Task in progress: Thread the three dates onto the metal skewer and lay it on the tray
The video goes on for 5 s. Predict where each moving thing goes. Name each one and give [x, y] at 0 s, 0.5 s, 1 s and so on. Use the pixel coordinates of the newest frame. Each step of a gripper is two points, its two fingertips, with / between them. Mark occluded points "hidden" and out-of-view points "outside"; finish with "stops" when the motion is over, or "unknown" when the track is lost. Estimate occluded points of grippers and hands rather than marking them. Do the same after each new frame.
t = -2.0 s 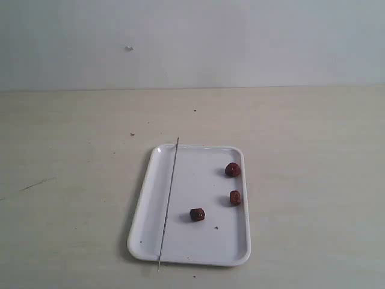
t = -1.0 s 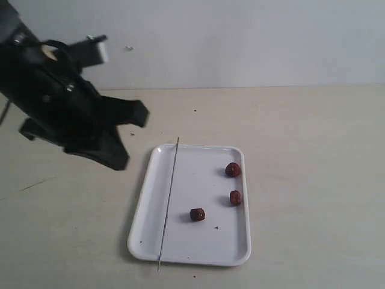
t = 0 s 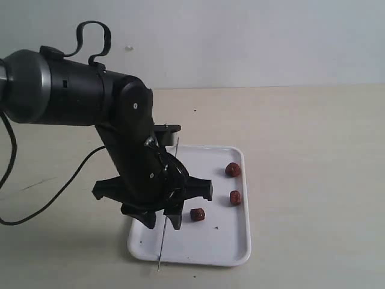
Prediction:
robot's left gripper: [155, 225]/[183, 226] [156, 223]/[182, 225] [153, 229]/[178, 233] [146, 232]/[172, 237] [163, 188]/[189, 192] [161, 170]/[187, 179] [149, 211]/[176, 218] [155, 220]/[182, 226] [156, 228]/[182, 233] [151, 227]/[177, 231] [150, 229]/[176, 234]

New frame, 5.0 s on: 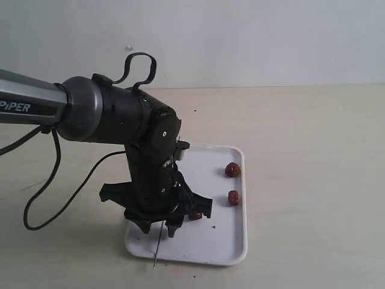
thin metal skewer: [167, 202] [167, 202] [167, 202] [167, 202] [164, 201] [167, 158] [158, 110] [136, 112] [122, 112] [114, 109] [96, 105]
robot's left gripper: [150, 229]/[176, 234] [152, 227]/[178, 231] [149, 216]/[175, 220] [148, 226]/[173, 230] [155, 227]/[168, 230] [168, 187]/[170, 187] [122, 141]/[123, 141] [92, 153]/[92, 154] [90, 146]/[91, 147] [84, 142]/[85, 142] [74, 139]/[74, 140]
robot's right gripper: outside outside outside outside outside outside outside outside outside outside [306, 94]/[307, 94]

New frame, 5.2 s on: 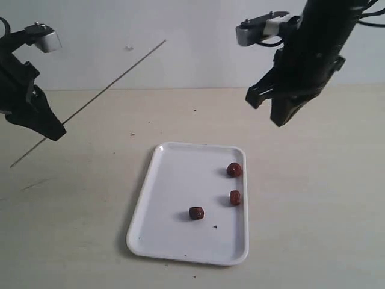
thin metal skewer: [88, 104] [77, 91] [76, 86] [78, 84] [76, 84] [76, 81] [79, 71] [79, 75] [80, 80] stops
robot's left gripper: [61, 136]/[62, 137] [53, 125]/[54, 125] [59, 120]/[60, 121] [60, 119]/[60, 120] [59, 122]/[60, 122] [61, 115]/[62, 115] [68, 107]/[69, 107] [67, 111]/[68, 111] [66, 117]/[67, 117] [68, 115]/[69, 115] [68, 115]/[69, 115]
robot's right gripper: [276, 123]/[277, 123] [188, 177]/[202, 175] [180, 201]/[208, 200] [187, 198]/[213, 193] [196, 203]/[221, 193] [183, 198]/[209, 192] [177, 191]/[203, 185] [159, 166]/[184, 163] [146, 167]/[173, 169] [176, 190]/[204, 189] [182, 205]/[209, 205]

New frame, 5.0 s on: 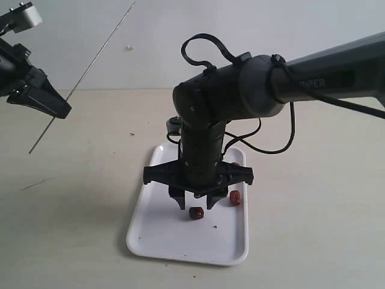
thin metal skewer: [82, 78] [82, 78] [82, 78] [82, 78] [82, 77] [83, 75] [97, 87] [115, 108] [141, 136] [170, 166] [187, 179]
dark red date: [196, 213] [196, 213] [197, 213] [198, 213] [199, 214] [199, 219] [220, 175] [263, 138] [298, 123] [298, 120] [293, 120]
robot's left gripper: [68, 115]/[69, 115] [68, 115]/[69, 115] [68, 115]/[69, 115] [68, 115]/[69, 115] [68, 115]/[69, 115] [71, 113]/[71, 113] [72, 116]/[73, 116] [98, 151]/[98, 152] [106, 161]/[107, 162] [141, 200]/[142, 201] [152, 214]/[152, 216]
robot's right gripper: [182, 205]/[209, 205] [183, 208]/[210, 208] [185, 215]/[211, 214] [188, 215]/[208, 215] [189, 216]/[206, 216] [190, 223]/[206, 223] [179, 188]/[196, 192] [269, 131]/[286, 138] [299, 124]/[315, 132] [284, 118]/[299, 128] [283, 119]/[298, 128]

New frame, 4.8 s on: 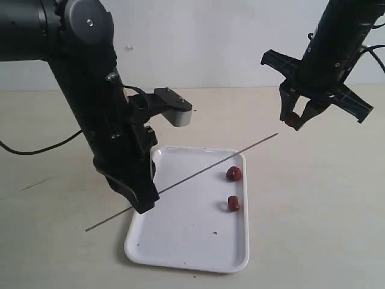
thin metal skewer: [182, 182] [195, 175] [203, 172] [204, 172] [204, 173] [203, 173] [201, 172] [200, 172] [201, 172] [203, 172] [205, 172]
robot's left gripper: [147, 208]/[147, 209] [160, 211]/[161, 212] [176, 200]/[177, 201] [176, 200]/[177, 201] [175, 200]/[176, 200] [175, 199]/[176, 200] [169, 198]/[170, 199] [169, 198]/[170, 199] [169, 198]/[170, 199] [170, 199]/[171, 200] [173, 199]/[174, 200]
robot's right gripper: [283, 119]/[298, 128] [284, 119]/[298, 128] [286, 119]/[301, 128] [287, 119]/[302, 128] [285, 120]/[299, 129] [285, 120]/[300, 129] [293, 118]/[308, 128] [284, 118]/[298, 129] [284, 118]/[298, 129] [283, 112]/[297, 122] [285, 115]/[299, 125]

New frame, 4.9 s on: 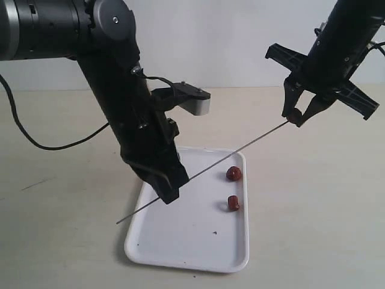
thin metal skewer: [203, 172] [210, 176] [215, 161] [220, 157] [226, 153] [230, 150] [228, 145] [225, 142] [229, 136] [234, 129] [238, 122]
dark red date: [294, 116] [292, 117] [295, 116] [287, 117] [276, 117] [261, 126] [255, 123] [249, 119] [251, 114] [256, 108] [260, 102]
robot's left gripper: [171, 199]/[172, 200] [177, 207]/[178, 208] [187, 183]/[188, 184] [197, 185]/[198, 185] [207, 177]/[209, 178] [213, 172]/[214, 172] [211, 170]/[212, 171] [208, 168]/[209, 169] [213, 166]/[214, 167] [218, 162]/[219, 163] [218, 153]/[219, 153]
robot's right gripper: [285, 115]/[299, 125] [283, 116]/[298, 126] [286, 116]/[301, 125] [281, 116]/[296, 126] [266, 117]/[281, 127] [249, 128]/[265, 136] [248, 127]/[265, 135] [239, 118]/[254, 127] [230, 105]/[263, 123] [233, 97]/[274, 118] [233, 89]/[277, 109]

